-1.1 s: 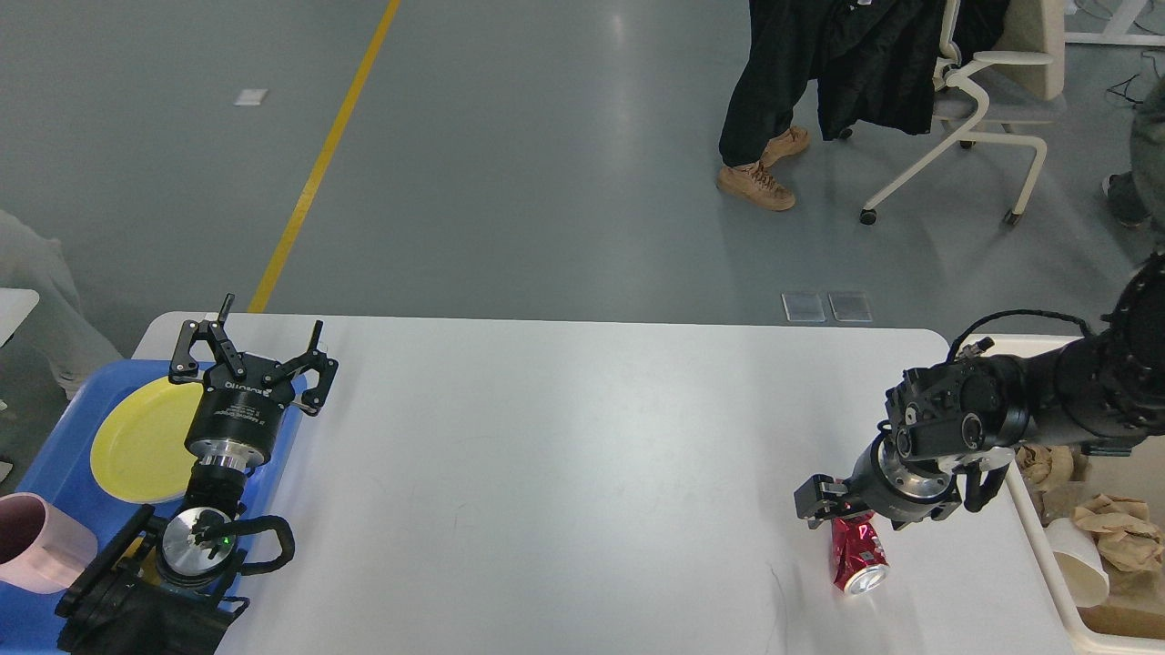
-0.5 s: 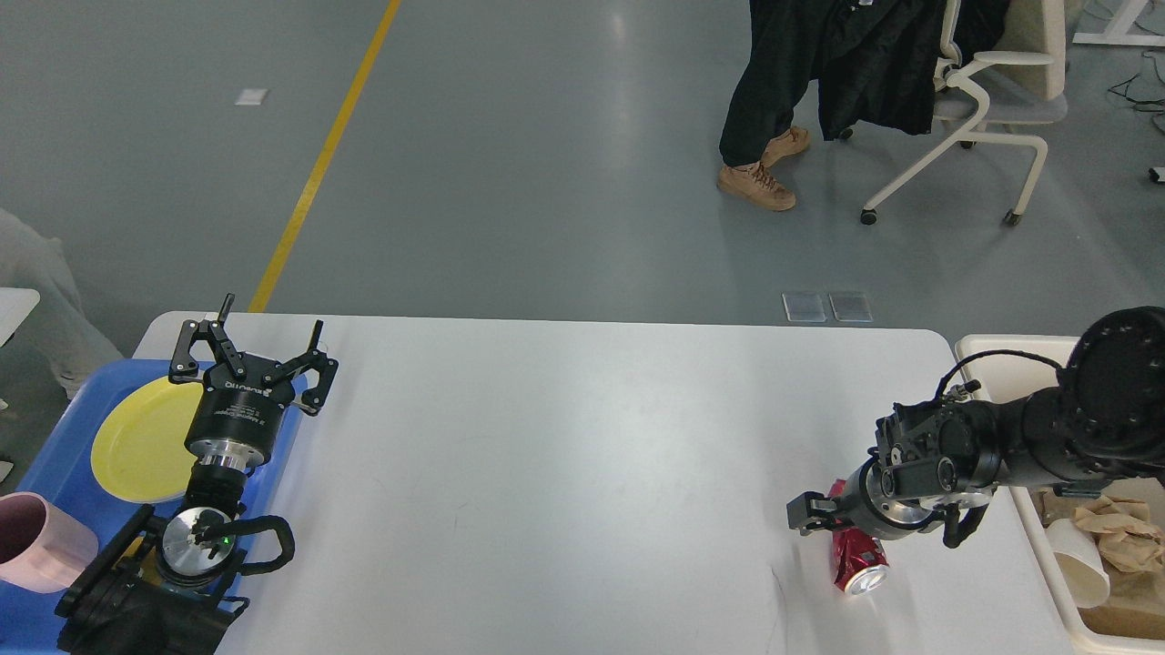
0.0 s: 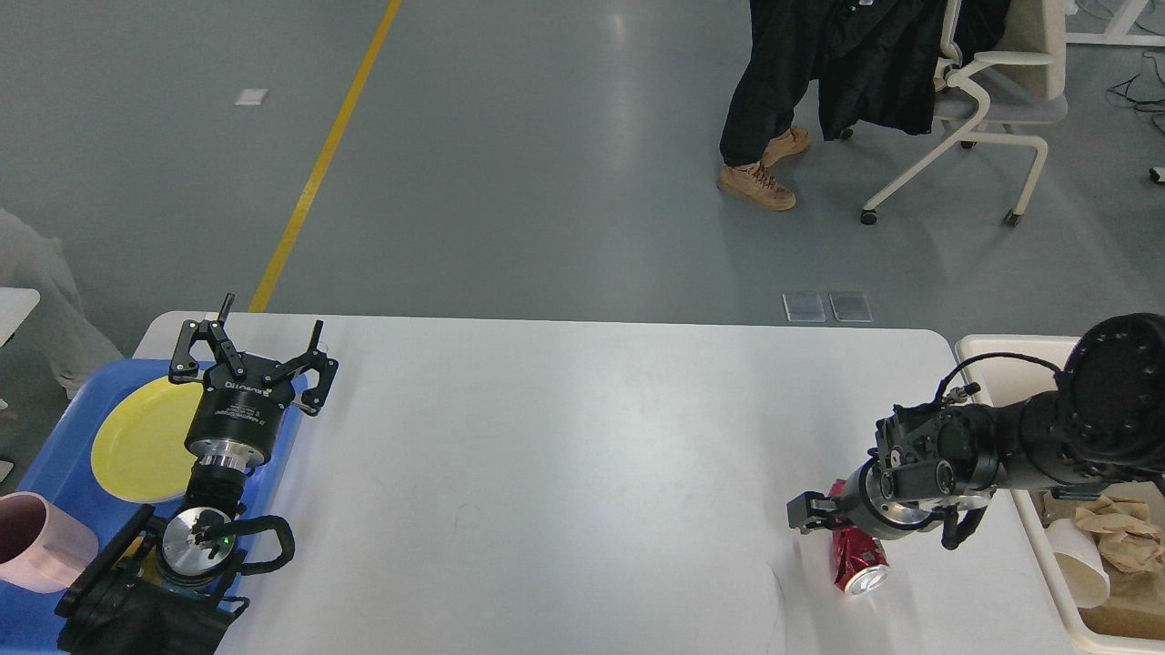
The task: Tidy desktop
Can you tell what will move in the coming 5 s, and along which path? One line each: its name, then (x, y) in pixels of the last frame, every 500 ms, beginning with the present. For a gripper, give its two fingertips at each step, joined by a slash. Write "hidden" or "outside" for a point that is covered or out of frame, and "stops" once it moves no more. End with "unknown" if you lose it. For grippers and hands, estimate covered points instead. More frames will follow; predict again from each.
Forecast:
crushed red soda can: (854, 540) (854, 540) (854, 549) (862, 544) (912, 493) (1026, 428) (1134, 448) (1146, 542) (1119, 542) (1133, 539) (1103, 525)
robot's right gripper: (804, 526)/(874, 528) (825, 533)/(850, 534) (840, 549)/(840, 549) (848, 544)/(848, 544) (890, 505)/(890, 505) (965, 422)/(965, 422) outside (1148, 530)/(1148, 530) (1114, 548)/(1114, 548) (1085, 530)/outside (1111, 505)/outside

